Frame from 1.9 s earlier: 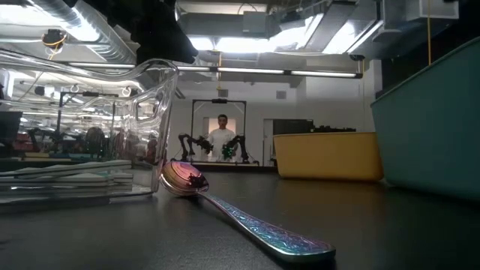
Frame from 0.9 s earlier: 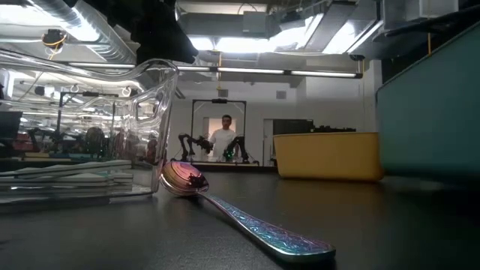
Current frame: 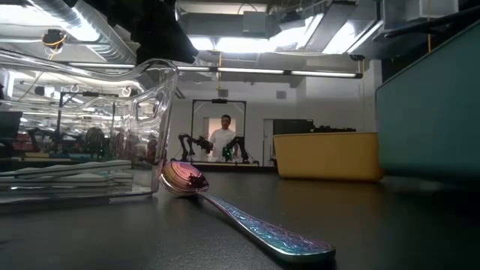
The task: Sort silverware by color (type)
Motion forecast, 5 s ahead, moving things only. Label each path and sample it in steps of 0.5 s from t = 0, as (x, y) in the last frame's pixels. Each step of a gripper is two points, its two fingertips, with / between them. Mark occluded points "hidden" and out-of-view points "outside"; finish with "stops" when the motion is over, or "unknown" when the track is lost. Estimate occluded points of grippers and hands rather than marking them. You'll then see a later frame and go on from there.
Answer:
teal plastic bin: (436, 113) (436, 113) (429, 124) stops
right gripper: outside outside outside outside outside outside outside outside (199, 50)/(211, 69) (185, 119)/(201, 130) (183, 144)/(200, 154)

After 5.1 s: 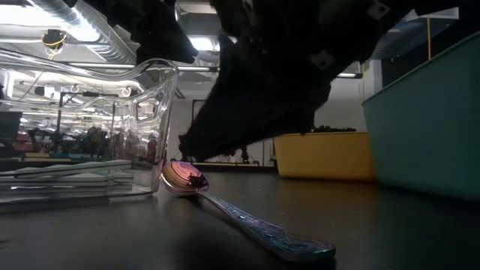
iridescent metal spoon: (240, 214) (238, 214) (236, 213) (232, 203) (234, 195) (241, 194) (240, 194) (240, 193) (241, 191) (240, 189) (249, 180)
left gripper: (192, 62)/(197, 53) (192, 62)/(197, 53) (192, 62)/(197, 53) (192, 62)/(197, 53) (192, 62)/(197, 53) (192, 62)/(197, 53) (192, 62)/(197, 53) (192, 62)/(197, 53) (192, 62)/(197, 53) (192, 62)/(197, 53) (188, 50)/(192, 43)
right gripper: (182, 149)/(199, 159) (185, 171)/(203, 176) (188, 188)/(205, 190) (196, 187)/(204, 192) (204, 183)/(209, 188) (208, 177)/(215, 182) (210, 180)/(218, 182) (213, 191)/(220, 188) (214, 192)/(223, 191) (215, 193)/(223, 192) (222, 183)/(229, 183)

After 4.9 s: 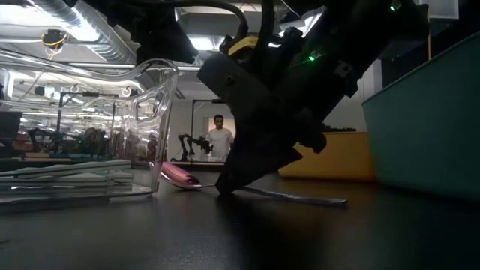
iridescent metal spoon: (247, 189) (259, 144) (264, 49) (295, 27) (330, 22) (341, 41) (338, 71) hidden hidden hidden hidden
left gripper: (192, 62)/(197, 53) (173, 4)/(176, 1) outside outside (122, 46)/(119, 39) (122, 60)/(119, 54) (123, 62)/(119, 57) stops
right gripper: (220, 191)/(227, 191) (233, 148)/(239, 151) (244, 56)/(249, 58) (285, 28)/(290, 31) (323, 23)/(327, 25) (338, 39)/(342, 40) (344, 61)/(347, 60) (344, 92)/(345, 90) (348, 124)/(345, 121) (335, 123)/(333, 120) (336, 83)/(335, 80)

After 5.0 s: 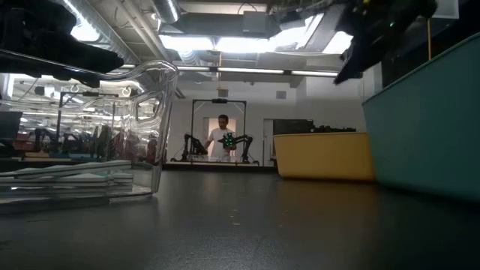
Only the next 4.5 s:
right gripper: (336, 83)/(335, 80) (350, 68)/(349, 65) (364, 53)/(363, 50) (376, 42)/(374, 39) (376, 51)/(375, 48) (377, 59)/(376, 56) (377, 67)/(376, 64) (377, 76)/(376, 73) stops

